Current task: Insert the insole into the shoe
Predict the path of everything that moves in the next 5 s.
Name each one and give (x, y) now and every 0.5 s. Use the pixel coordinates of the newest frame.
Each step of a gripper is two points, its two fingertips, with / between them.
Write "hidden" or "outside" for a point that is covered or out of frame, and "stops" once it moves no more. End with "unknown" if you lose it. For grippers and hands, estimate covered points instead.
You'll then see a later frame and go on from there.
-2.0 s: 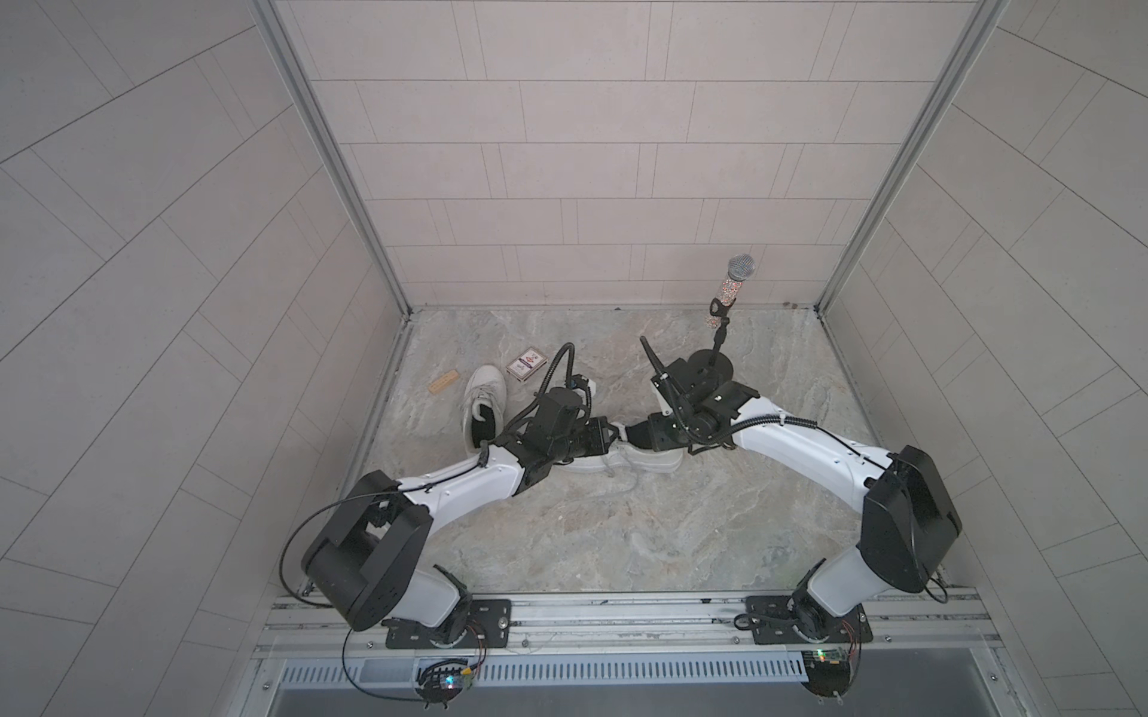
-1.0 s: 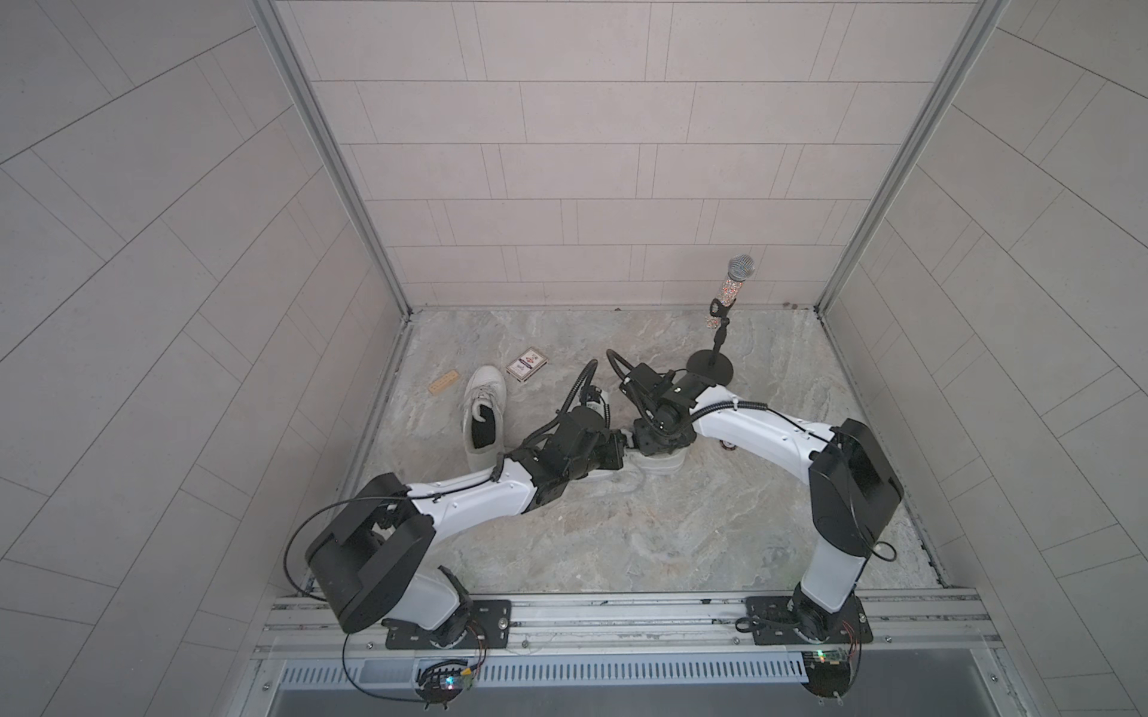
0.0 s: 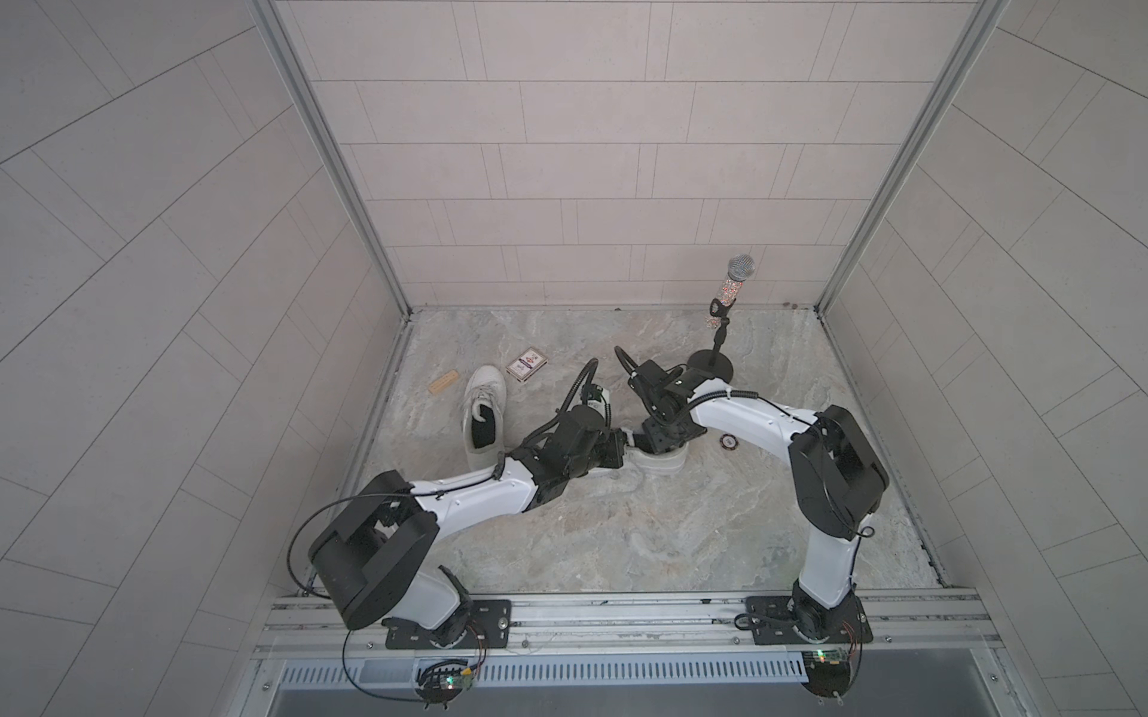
white sneaker: (626, 448) (624, 447) (621, 442) (621, 436) (621, 436) (616, 440) (606, 449) (596, 456) (581, 457) (572, 443) (570, 443)
dark insole: (635, 441) (634, 439) (630, 435) (627, 434) (626, 434) (620, 439) (609, 449) (598, 457) (581, 457) (569, 443) (569, 443)
left gripper: (630, 437)/(622, 455) (625, 435)/(618, 452) (620, 428)/(613, 444) (618, 423)/(613, 439) (617, 425)/(610, 439) (619, 437)/(611, 452) (612, 450)/(603, 464) (603, 459)/(593, 471) (585, 450)/(569, 457) (574, 432)/(558, 436) (581, 442)/(564, 446)
right gripper: (639, 437)/(646, 448) (643, 434)/(650, 447) (628, 430)/(636, 443) (625, 433)/(632, 446) (621, 432)/(629, 446) (618, 438)/(624, 452) (608, 450)/(614, 464) (604, 456)/(609, 470) (617, 441)/(622, 454) (630, 425)/(635, 436) (628, 427)/(635, 438)

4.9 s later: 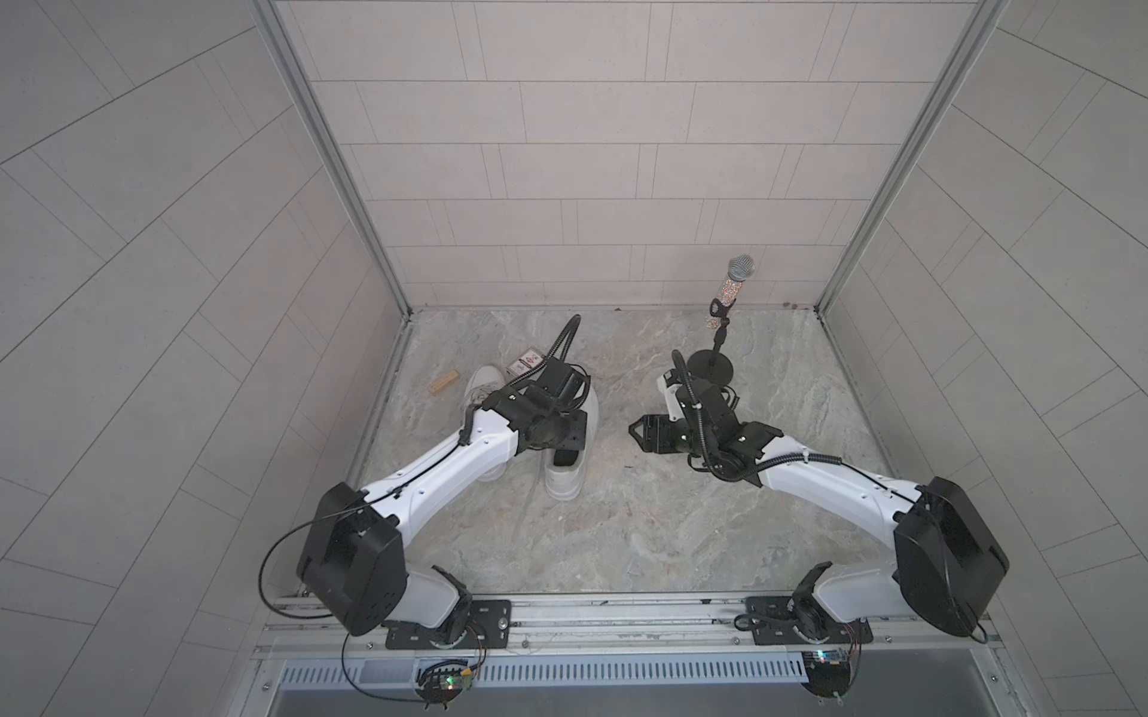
white sneaker: (570, 443) (570, 443) (572, 443) (581, 434) (583, 432) (583, 432) (569, 429) (539, 422) stops
dark insole: (569, 443) (569, 443) (570, 443) (576, 436) (578, 434) (578, 434) (565, 431) (539, 426) stops
left gripper: (579, 443)/(563, 446) (587, 441)/(569, 445) (592, 443)/(574, 448) (592, 437)/(574, 447) (588, 434)/(570, 442) (579, 440)/(562, 446) (567, 439)/(550, 446) (548, 436)/(530, 443) (539, 431)/(518, 435) (515, 417)/(486, 416) (491, 403)/(454, 398)
right gripper: (628, 427)/(635, 437) (630, 430)/(635, 441) (613, 448)/(619, 457) (595, 454)/(599, 463) (598, 450)/(603, 459) (609, 443)/(614, 454) (613, 445)/(618, 454) (619, 443)/(625, 454) (645, 432)/(651, 447) (698, 418)/(697, 437) (750, 403)/(744, 427)

